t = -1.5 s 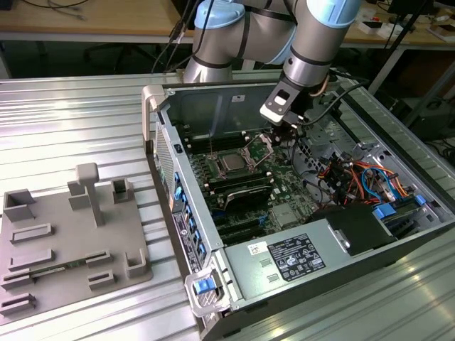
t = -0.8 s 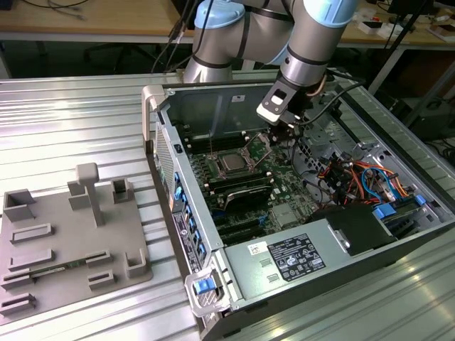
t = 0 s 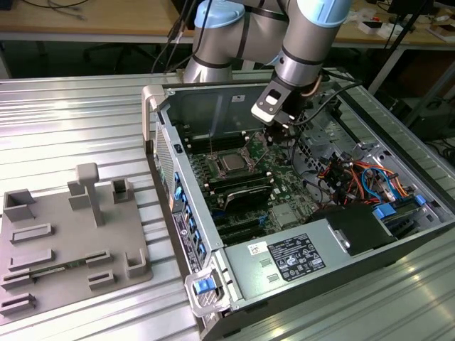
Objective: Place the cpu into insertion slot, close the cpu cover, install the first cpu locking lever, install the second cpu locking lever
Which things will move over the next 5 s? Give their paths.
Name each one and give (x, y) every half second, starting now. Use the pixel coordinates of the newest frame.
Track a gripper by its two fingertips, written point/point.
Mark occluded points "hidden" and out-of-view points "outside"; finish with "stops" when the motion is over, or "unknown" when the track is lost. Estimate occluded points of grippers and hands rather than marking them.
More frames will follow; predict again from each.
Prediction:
metal CPU socket cover: (256, 148) (247, 153) (239, 158) (234, 161) stops
gripper: (268, 140)/(268, 140) (264, 141)/(264, 141) (256, 144)/(256, 144) (249, 146)/(249, 146) (245, 147)/(244, 147) (237, 150)/(237, 150) (228, 153)/(228, 153) (227, 156)/(227, 156) (226, 156)/(226, 156) (227, 154)/(227, 154) (232, 153)/(232, 153)

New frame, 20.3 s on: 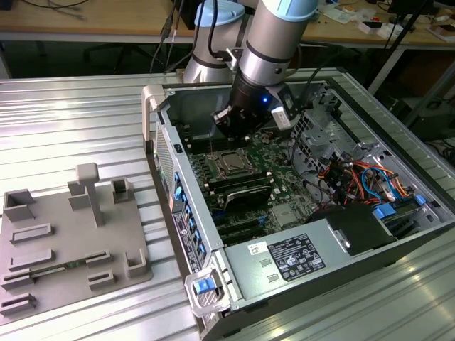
gripper: (234, 143)/(234, 143) (231, 144)/(231, 144) (230, 144)/(230, 144) (230, 144)/(229, 144) (229, 144)/(229, 144) (229, 144)/(229, 144) (230, 145)/(230, 145) (228, 146)/(228, 146) (226, 146)/(226, 146) (225, 147)/(225, 147) (221, 147)/(220, 148)

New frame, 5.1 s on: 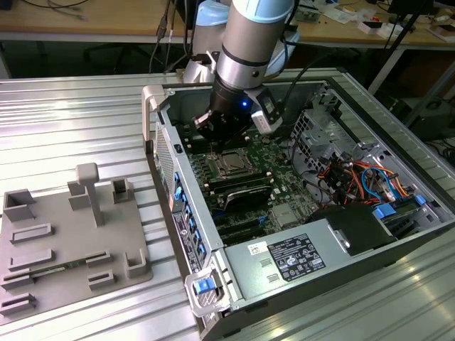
gripper: (220, 148)/(219, 148) (216, 148)/(216, 148) (214, 149)/(213, 149) (213, 149)/(213, 149) (213, 148)/(213, 148) (212, 147)/(212, 147) (211, 144)/(211, 144) (211, 140)/(211, 140) (209, 137)/(209, 137) stops

